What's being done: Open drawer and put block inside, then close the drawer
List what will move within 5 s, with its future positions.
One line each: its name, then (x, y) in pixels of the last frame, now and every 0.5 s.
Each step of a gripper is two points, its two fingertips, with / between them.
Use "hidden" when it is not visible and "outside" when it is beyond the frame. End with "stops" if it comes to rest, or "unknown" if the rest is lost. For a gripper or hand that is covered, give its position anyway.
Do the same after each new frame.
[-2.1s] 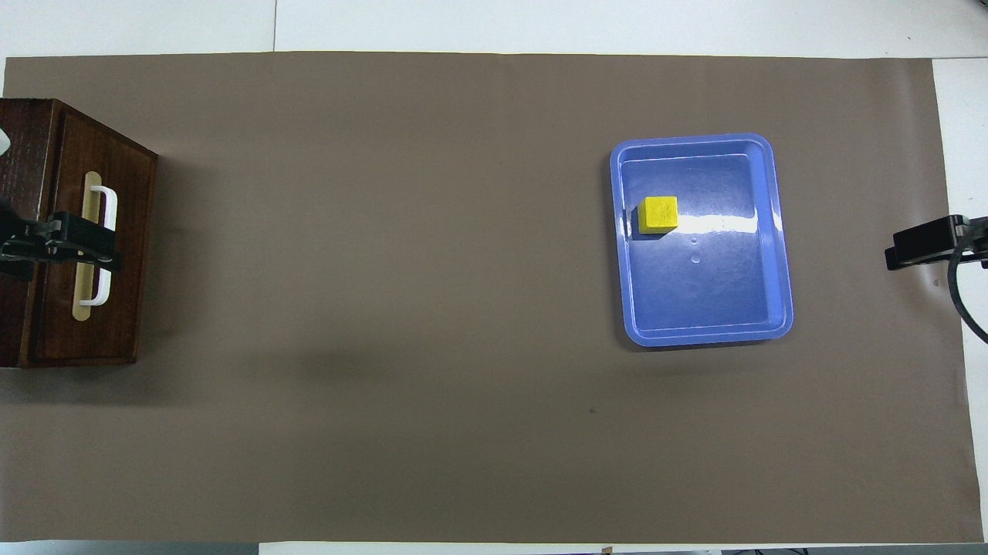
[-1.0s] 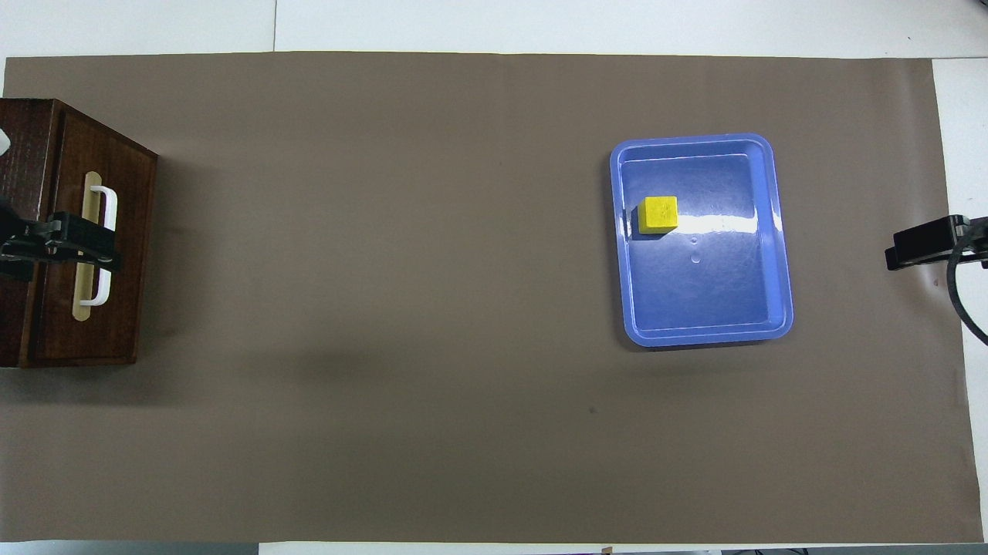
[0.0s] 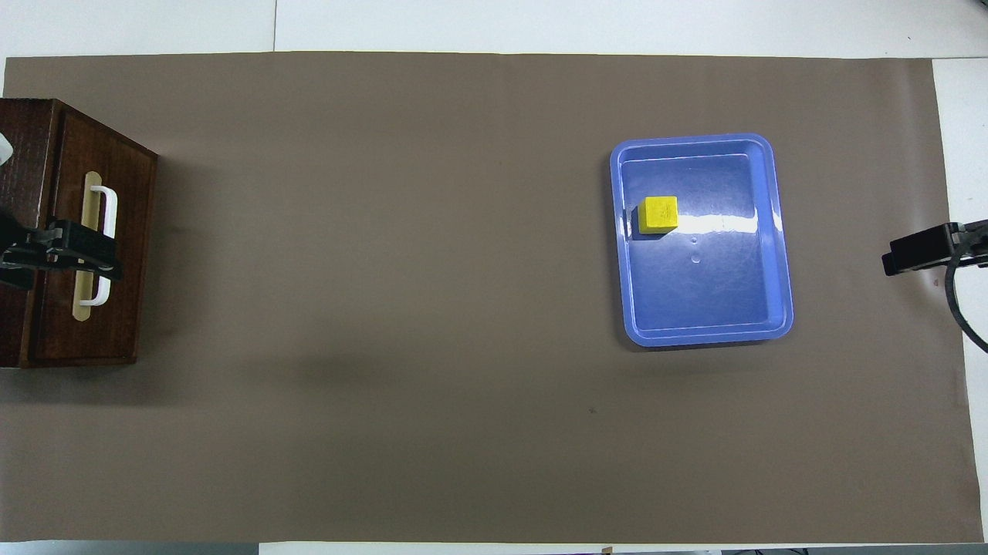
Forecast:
robot's left gripper: (112, 269)/(29, 278) (112, 273)/(28, 283) (111, 273)/(27, 283) (109, 273)/(25, 283) (106, 273)/(21, 284) (107, 274)/(22, 285) (111, 274)/(25, 284) (120, 251)/(37, 260) (142, 243)/(59, 243) (173, 219)/(100, 206) (166, 228)/(97, 214)
robot's right gripper: (979, 257)/(892, 264) (981, 249)/(898, 264) (985, 245)/(907, 271) (984, 240)/(907, 269) (985, 241)/(907, 270) (984, 241)/(907, 270) (985, 241)/(908, 270) (931, 230)/(876, 281) (847, 227)/(827, 294) (747, 220)/(752, 281) (702, 214)/(709, 272)

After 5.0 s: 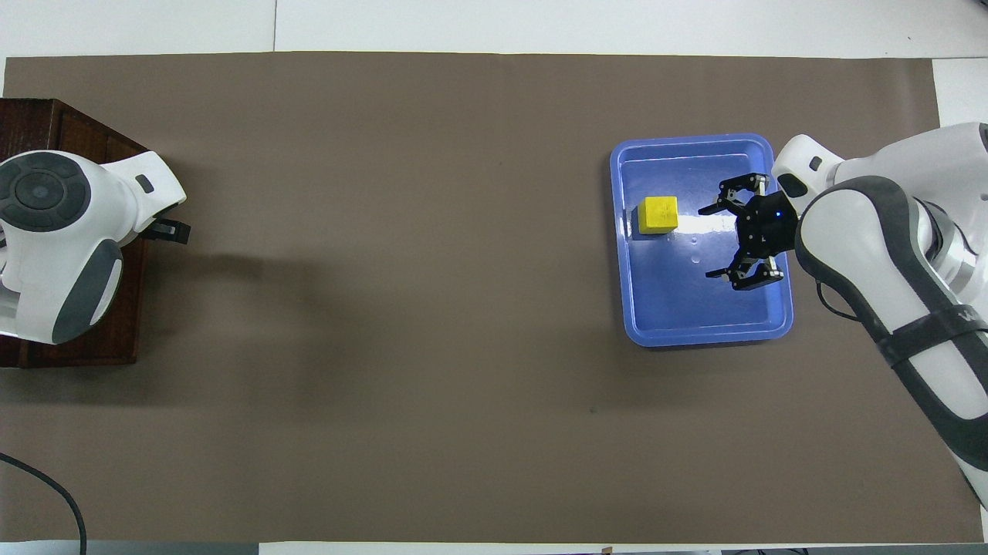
yellow block: (658, 214) (658, 214) (658, 214) (658, 214) (658, 214) (658, 215) (659, 220) (654, 219) (613, 230) (513, 246) (494, 245)
wooden drawer with white handle: (74, 242) (93, 241) (117, 242) stops
robot's left gripper: (166, 228)/(97, 214) (227, 221)/(161, 214) (286, 226)/(223, 225) (281, 211)/(214, 220) (283, 200)/(222, 237) (299, 196)/(257, 254) (297, 194)/(260, 254) (299, 185)/(278, 252) (341, 195)/(337, 263) (405, 224)/(410, 291) (446, 223)/(457, 291)
robot's right gripper: (702, 214)/(709, 272) (686, 193)/(699, 247) (672, 191)/(685, 244) (660, 195)/(672, 247) (659, 195)/(671, 247) (662, 198)/(672, 246) (662, 205)/(668, 236) (667, 202)/(675, 236) (617, 212)/(625, 251) (523, 224)/(527, 264) (504, 225)/(508, 265)

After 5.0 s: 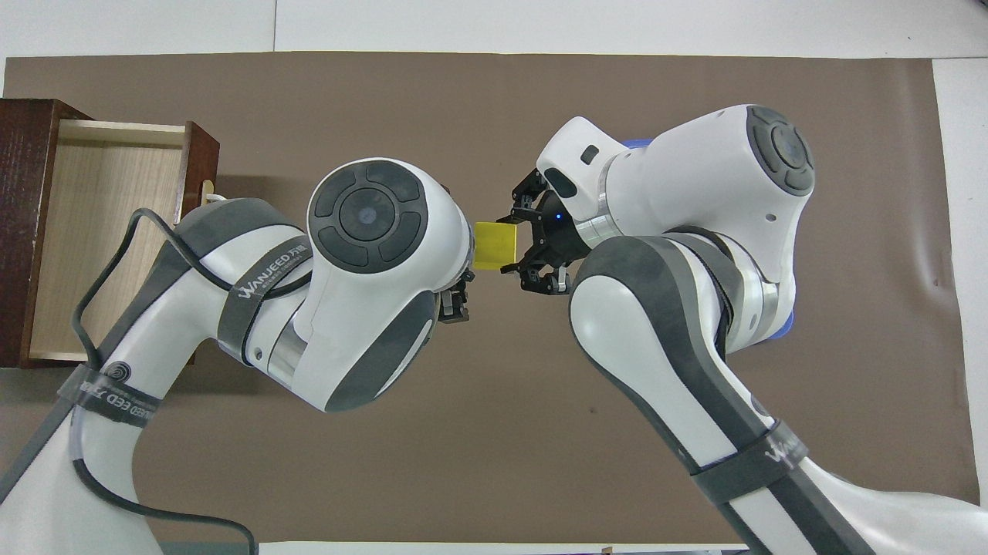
yellow block: (494, 245) hidden hidden hidden hidden hidden (278, 222) (142, 206) (111, 240) (117, 256) (123, 271)
robot's left gripper: (446, 223)/(457, 291) (481, 218)/(491, 285) (489, 228)/(495, 271) (485, 231)/(491, 273) (477, 229)/(483, 268) (445, 228)/(451, 268) (281, 200)/(281, 241) (97, 175)/(91, 216) (123, 227)/(116, 265) (145, 249)/(138, 294) (196, 201)/(187, 270)
robot's right gripper: (504, 225)/(508, 265) (501, 226)/(505, 267) (501, 227)/(504, 267) (498, 228)/(502, 269) (507, 210)/(512, 279) (511, 213)/(516, 281) (596, 196)/(597, 262) (703, 172)/(697, 235) (763, 160)/(745, 223) (833, 174)/(796, 232) (942, 224)/(874, 259)

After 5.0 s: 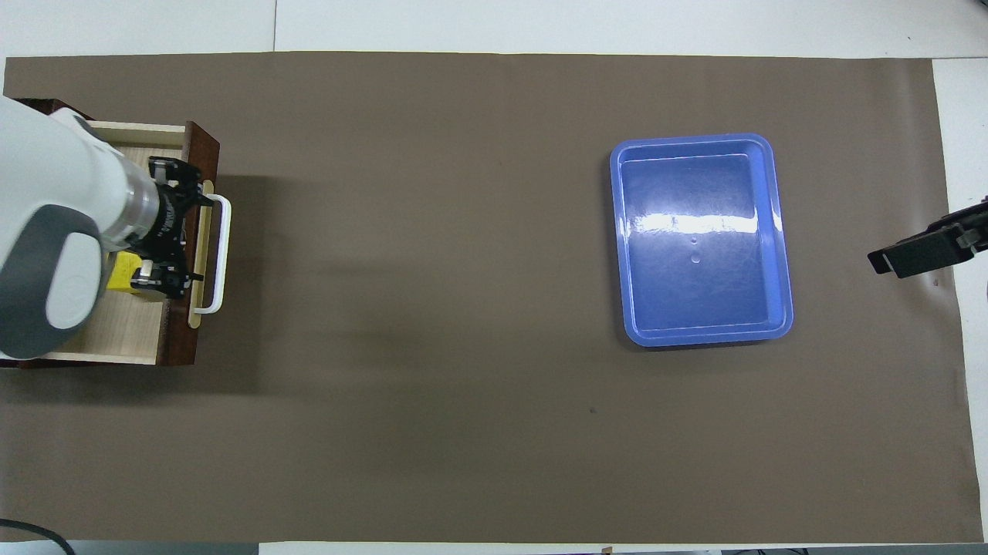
wooden drawer with white handle: (123, 244) (122, 244) (104, 243) (71, 242) stops
robot's left gripper: (196, 201)/(187, 270) (223, 220)/(212, 281) (170, 208)/(161, 270) (74, 205)/(64, 268) (113, 197)/(70, 257) (120, 244)/(42, 274) (131, 244)/(49, 262) (136, 248)/(53, 259) (131, 262)/(47, 263) (120, 266)/(36, 266) (116, 267)/(31, 266)
robot's right gripper: (942, 224)/(874, 259) outside/(924, 282) outside/(910, 275) (985, 263)/(896, 267) stops

